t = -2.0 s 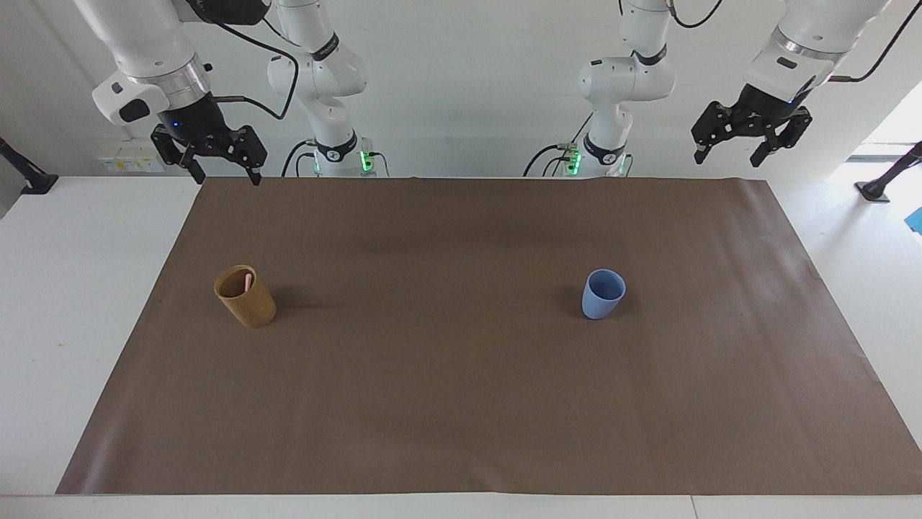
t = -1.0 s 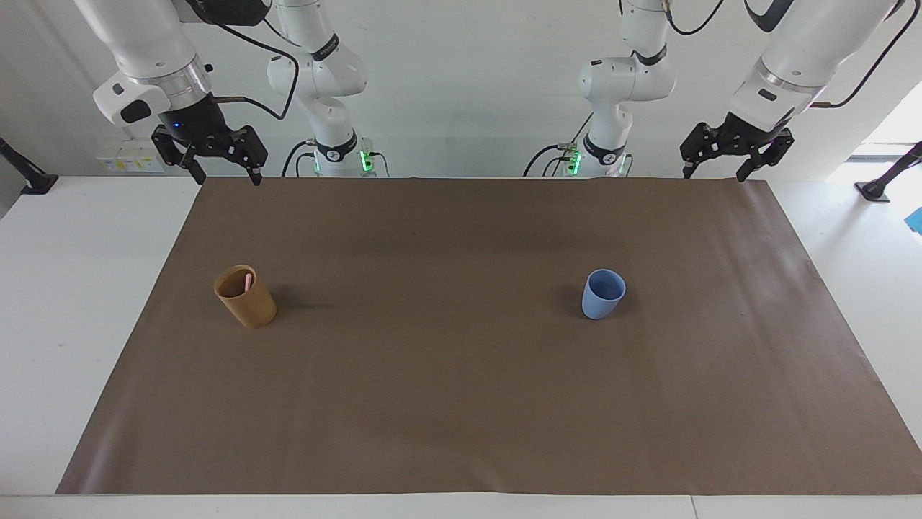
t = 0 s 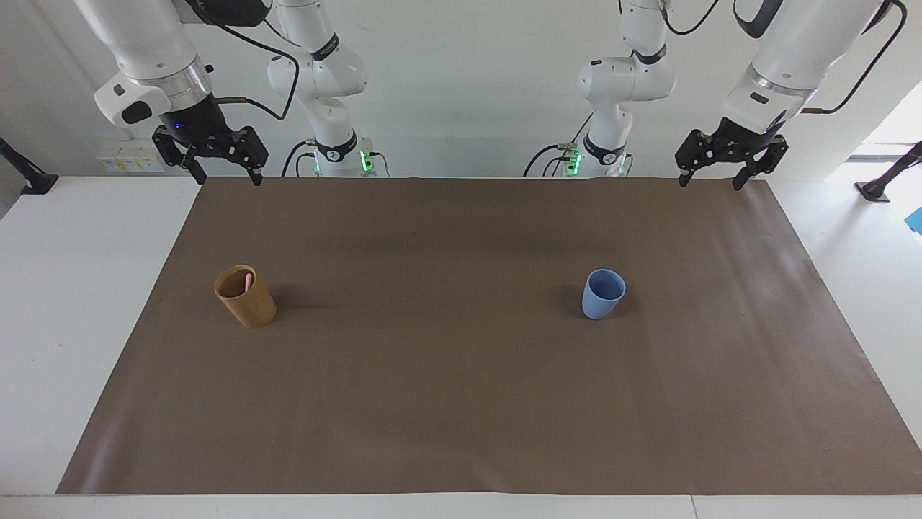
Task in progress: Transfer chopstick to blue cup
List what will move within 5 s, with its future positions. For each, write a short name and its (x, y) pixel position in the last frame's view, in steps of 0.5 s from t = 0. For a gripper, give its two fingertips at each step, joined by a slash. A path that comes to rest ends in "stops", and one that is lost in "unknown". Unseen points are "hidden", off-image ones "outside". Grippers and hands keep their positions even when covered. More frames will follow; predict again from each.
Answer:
blue cup: (604, 294) (604, 294) (604, 294) (604, 294) (604, 294) (604, 293) (601, 294) (529, 278) (471, 275) (457, 276) (457, 278)
robot's left gripper: (686, 184)/(736, 186) (671, 227)/(719, 228) (621, 272)/(662, 267) (605, 291)/(643, 285) (606, 293)/(640, 288) (619, 294)/(622, 293) (619, 294)/(621, 294) (543, 273)/(545, 273) (488, 277)/(490, 277) (469, 275)/(471, 275) (465, 280)/(478, 280)
robot's right gripper: (205, 180)/(257, 182) (205, 180)/(257, 182) (206, 181)/(258, 182) (206, 181)/(258, 182) (206, 181)/(258, 182) (206, 181)/(258, 183) (206, 181)/(258, 183) (206, 182)/(258, 183) (193, 205)/(248, 205) (205, 253)/(256, 253) (236, 277)/(267, 275)

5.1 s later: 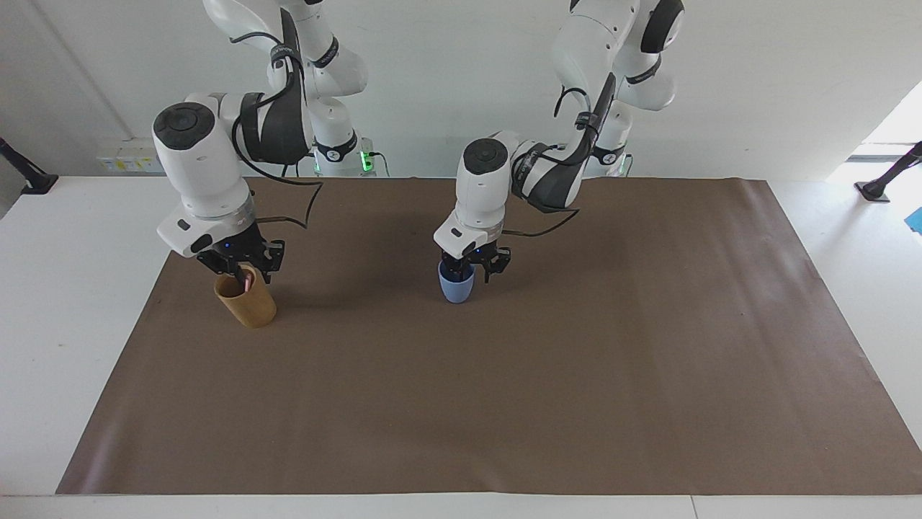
wooden cylindrical holder: (245, 296) (250, 291) (266, 281) stops
pink chopstick: (249, 294) hidden hidden (255, 250) (276, 233) (316, 219) (422, 214) (441, 233) (449, 253) (440, 259) (440, 272)
robot's left gripper: (463, 281)/(485, 281) (505, 281)/(548, 278) (616, 269)/(664, 269) (687, 244)/(739, 249) (697, 195)/(751, 200) (704, 171)/(760, 176) (696, 171)/(749, 178) stops
robot's right gripper: (243, 281)/(267, 280) (248, 281)/(257, 281) (231, 270)/(237, 270) (225, 223)/(230, 223) (234, 201)/(239, 201) (290, 188)/(296, 187) (408, 181)/(413, 179) (428, 204)/(433, 202) (440, 231)/(444, 230) (432, 244)/(453, 237) (416, 246)/(449, 236)

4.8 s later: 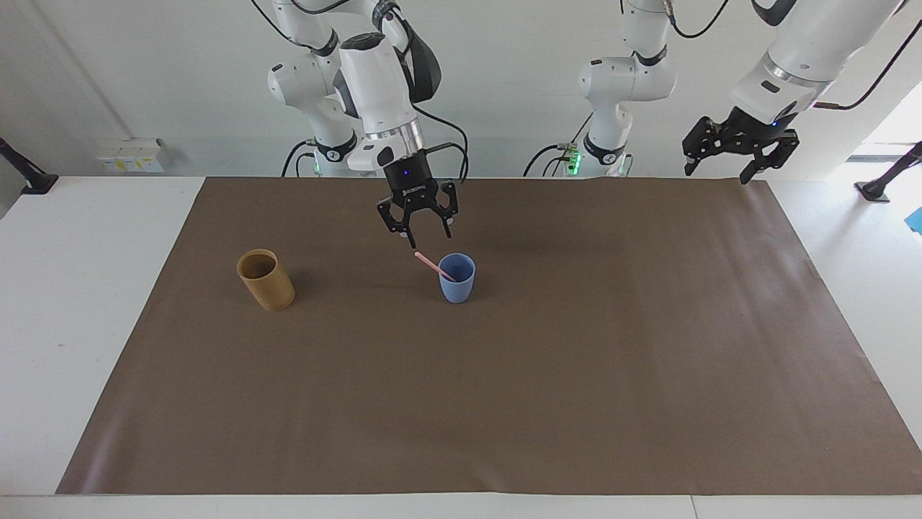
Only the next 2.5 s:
robot's right gripper: (416, 246)/(449, 237) (403, 240)/(443, 230) (297, 193)/(344, 192) (234, 181)/(283, 187) (181, 189)/(231, 199) (194, 173)/(245, 179)

